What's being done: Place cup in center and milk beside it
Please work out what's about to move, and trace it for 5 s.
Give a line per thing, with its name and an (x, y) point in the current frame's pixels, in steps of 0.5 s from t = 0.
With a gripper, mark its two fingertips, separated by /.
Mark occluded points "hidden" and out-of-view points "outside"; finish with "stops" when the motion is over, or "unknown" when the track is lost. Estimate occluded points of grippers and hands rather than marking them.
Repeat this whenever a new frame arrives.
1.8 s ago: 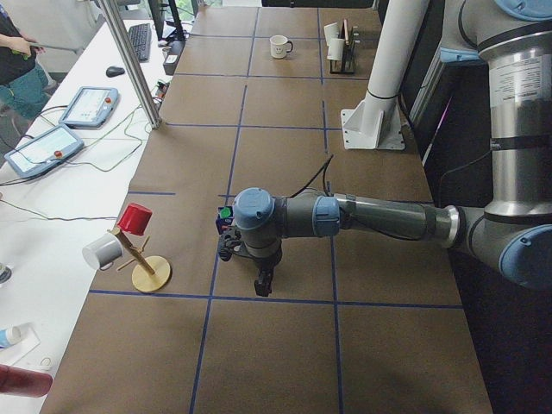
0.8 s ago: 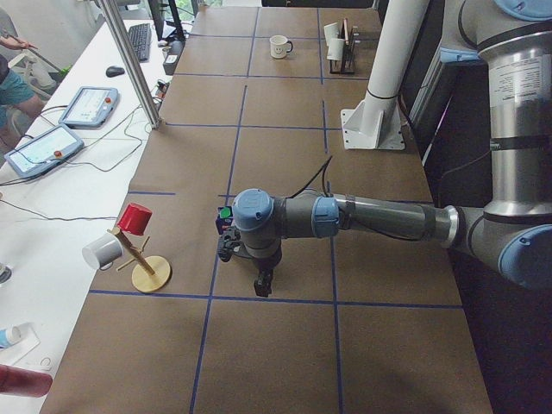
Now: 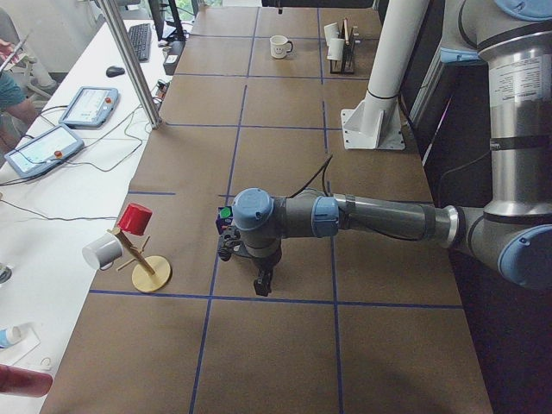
white mug with black handle: (280, 47) (280, 47) (280, 47) (280, 47) (278, 47) (272, 48) (267, 66) (261, 91) (256, 112) stops
robot's right gripper: (279, 14)/(276, 8) (275, 29)/(272, 23) (274, 38)/(272, 32) (276, 44)/(274, 37) (275, 43)/(274, 42) (263, 44)/(263, 44) (254, 64)/(254, 63) (252, 95)/(252, 94) (255, 106)/(255, 105) (254, 108)/(255, 105) (247, 90)/(249, 80)

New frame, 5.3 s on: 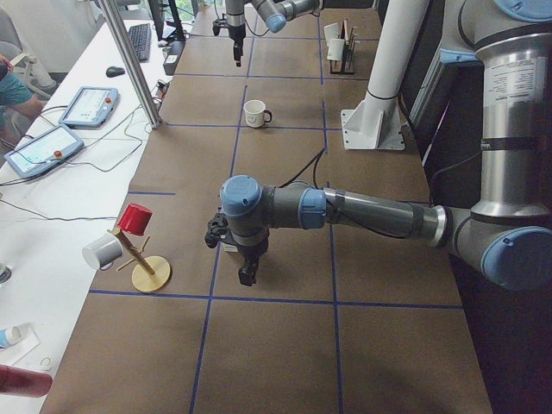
blue and white milk carton: (231, 229) (231, 229) (231, 229) (231, 229) (231, 229) (231, 229) (230, 227) (227, 223) (225, 176) (243, 129) (247, 121)
robot's left gripper: (254, 282)/(264, 253) (234, 266)/(247, 239) (224, 250)/(237, 223) (227, 227)/(234, 202) (226, 222)/(232, 198) (227, 229)/(232, 205) (225, 229)/(230, 211) (222, 217)/(225, 207) (217, 172)/(219, 163) (239, 120)/(240, 113) (244, 108)/(245, 102)
robot's right gripper: (239, 68)/(240, 57) (246, 28)/(244, 19) (271, 8)/(268, 1) stops

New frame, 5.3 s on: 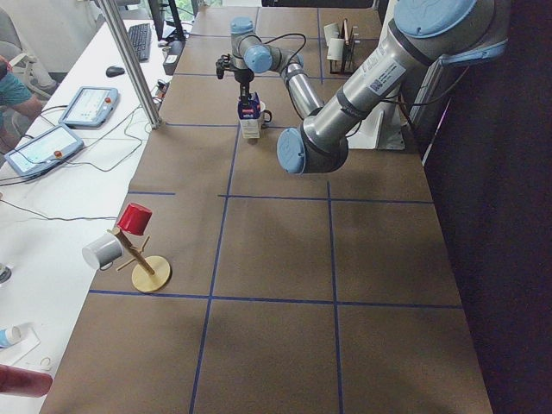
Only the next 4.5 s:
robot's left gripper: (247, 110)/(247, 104) (248, 113)/(249, 105) (250, 108)/(253, 94) (230, 146)/(240, 129) (223, 219)/(237, 196) (253, 279)/(262, 250) (267, 295)/(274, 264) (269, 300)/(276, 269) (266, 298)/(273, 267) (265, 296)/(273, 266)
robot's right gripper: (275, 7)/outside (275, 7)/outside (275, 7)/outside (276, 8)/(273, 0) (282, 7)/outside stops

